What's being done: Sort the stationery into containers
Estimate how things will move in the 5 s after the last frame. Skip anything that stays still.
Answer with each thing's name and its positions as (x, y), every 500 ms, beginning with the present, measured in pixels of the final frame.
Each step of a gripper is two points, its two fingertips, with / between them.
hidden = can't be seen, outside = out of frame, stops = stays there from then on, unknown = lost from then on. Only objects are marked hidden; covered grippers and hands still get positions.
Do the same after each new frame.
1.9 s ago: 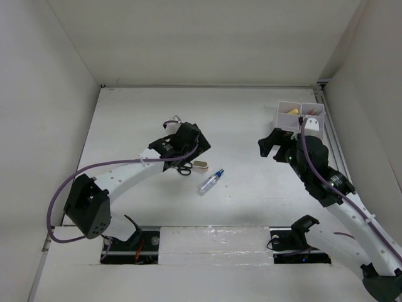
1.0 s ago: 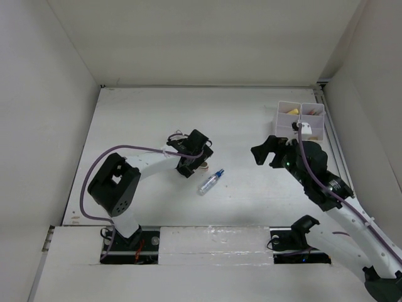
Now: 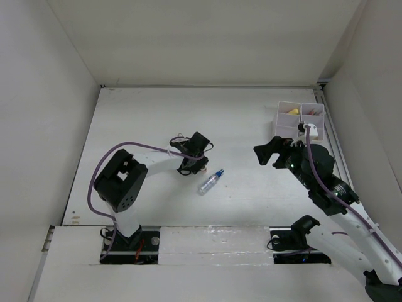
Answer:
small beige stapler: (200, 167) (220, 152) (239, 151) (242, 155) (243, 152) hidden hidden (277, 125) (297, 118) stops
robot's left gripper: (201, 167)/(204, 164) (223, 150)/(227, 149) (241, 158)/(245, 161) (244, 156)/(248, 160) (246, 153)/(250, 157) (241, 149)/(254, 161) (237, 146)/(253, 162) (193, 150)/(217, 152) (169, 158)/(195, 158) (165, 158)/(191, 157) (165, 158)/(190, 157)
robot's right gripper: (255, 146)/(275, 146) (251, 149)/(269, 150) (249, 146)/(264, 148) (243, 148)/(255, 149) (243, 149)/(247, 149) (242, 148)/(247, 148) (248, 140)/(254, 140) (287, 114)/(295, 116) (296, 112)/(304, 113) stops

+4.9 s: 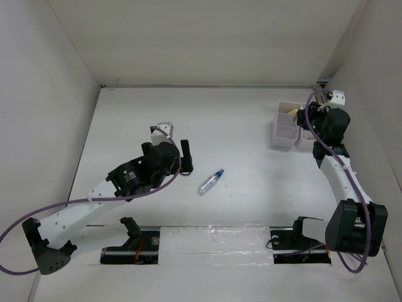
small beige stapler: (298, 118) (295, 114) (289, 118) (288, 117) (288, 117) (288, 124) hidden hidden hidden hidden hidden
clear bottle with blue cap: (210, 182) (210, 182) (210, 182) (210, 182) (210, 182) (210, 182) (210, 182) (210, 182) (210, 182) (212, 181) (230, 159)
robot's left gripper: (165, 158)/(190, 157) (164, 158)/(189, 157) (161, 158)/(186, 157) (161, 158)/(186, 157) (161, 158)/(186, 158) (161, 158)/(186, 158) (161, 158)/(186, 158) (183, 163)/(207, 166) (199, 177)/(219, 183) (209, 185)/(214, 186) (226, 165)/(232, 168)
robot's right gripper: (298, 111)/(306, 112) (297, 107)/(304, 108) (288, 113)/(295, 114) (288, 111)/(295, 112) (289, 109)/(295, 111) (288, 109)/(298, 111) (279, 100)/(299, 102) (266, 105)/(289, 108) (258, 122)/(279, 120) (258, 125)/(278, 123) (239, 138)/(252, 138)

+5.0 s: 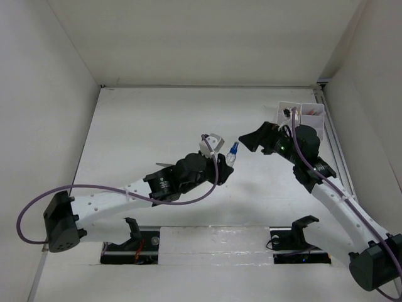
clear bottle with blue cap: (231, 158) (236, 153) (237, 152) (241, 148) (244, 139) hidden hidden (315, 108) (319, 110) (311, 123) hidden
robot's left gripper: (226, 165)/(232, 168) (234, 157)/(239, 161) (234, 156)/(240, 160) (239, 155)/(244, 159) (226, 150)/(246, 164) (191, 160)/(215, 165) (189, 165)/(212, 170) (190, 165)/(214, 170) (190, 165)/(214, 171) (190, 165)/(213, 170) (171, 159)/(194, 153)
robot's right gripper: (239, 138)/(252, 138) (242, 137)/(253, 136) (236, 143)/(247, 140) (234, 147)/(238, 145) (238, 135)/(244, 134) (301, 103)/(308, 105) (316, 98)/(323, 100) (311, 102)/(317, 103) (317, 102)/(323, 103) (311, 101)/(328, 105) (266, 81)/(288, 82)

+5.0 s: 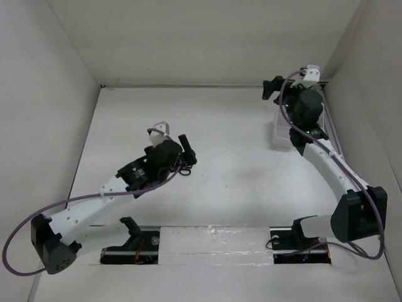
black-handled scissors: (176, 167) (176, 167) (176, 167) (176, 167) (176, 167) (176, 167) (178, 166) (191, 160) (215, 150) (231, 144) (234, 145)
robot's left gripper: (171, 159)/(194, 153) (165, 170)/(182, 155) (169, 175)/(185, 159) (172, 180)/(187, 162) (171, 184)/(184, 166) (173, 185)/(184, 170) (180, 180)/(181, 178) (193, 172)/(194, 171) (212, 155)/(213, 155) (222, 153)/(223, 153) (226, 155)/(226, 155)
robot's right gripper: (266, 81)/(288, 82) (234, 119)/(255, 116) (225, 137)/(246, 131) (223, 140)/(244, 134) (222, 141)/(243, 134) (225, 142)/(246, 135) (230, 140)/(251, 133) (231, 137)/(250, 132) (227, 146)/(241, 139) (224, 149)/(236, 142) (227, 142)/(229, 141)

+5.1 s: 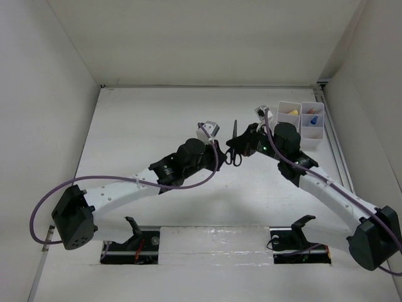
black-handled scissors: (234, 145) (263, 134) (301, 120) (305, 121) (308, 122) (309, 123) (310, 123) (302, 127) (299, 128) (298, 128) (294, 132)
robot's left gripper: (225, 155)/(226, 156) (205, 151)/(228, 156) (164, 160)/(191, 159) (155, 159)/(181, 156) (154, 159)/(180, 156) (154, 159)/(180, 156) (154, 159)/(180, 156) (154, 159)/(180, 155) (153, 159)/(179, 156) (154, 159)/(180, 157) (156, 158)/(181, 157)
robot's right gripper: (227, 142)/(227, 142) (251, 124)/(251, 124) (303, 112)/(304, 112) (308, 112)/(308, 112) (312, 115)/(312, 115) (311, 115)/(311, 115) (313, 117)/(314, 117) (308, 117)/(308, 117) (307, 126)/(307, 126) (309, 127)/(309, 127) (304, 123)/(310, 135)

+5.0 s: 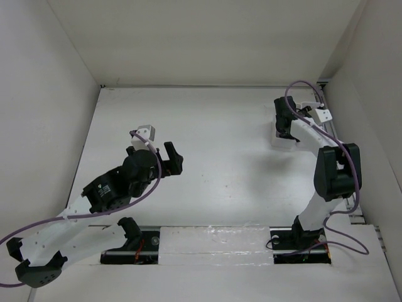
black-handled scissors: (294, 132) (290, 153) (290, 159) stops
robot's left gripper: (156, 158)/(181, 157) (157, 159)/(182, 158) (159, 159)/(185, 159) (187, 160)/(211, 163) (216, 142)/(240, 147) (179, 141)/(206, 141) (190, 148)/(216, 151) (250, 148)/(267, 163) (271, 143)/(285, 153) (267, 149)/(279, 155) (270, 149)/(279, 154)
robot's right gripper: (304, 123)/(310, 135) (293, 111)/(305, 129) (298, 106)/(314, 123) (303, 111)/(320, 128) (293, 143)/(306, 158) (285, 156)/(292, 167) (295, 144)/(304, 161) (312, 134)/(322, 152) (308, 140)/(320, 157) (305, 143)/(318, 158) (305, 144)/(318, 158)

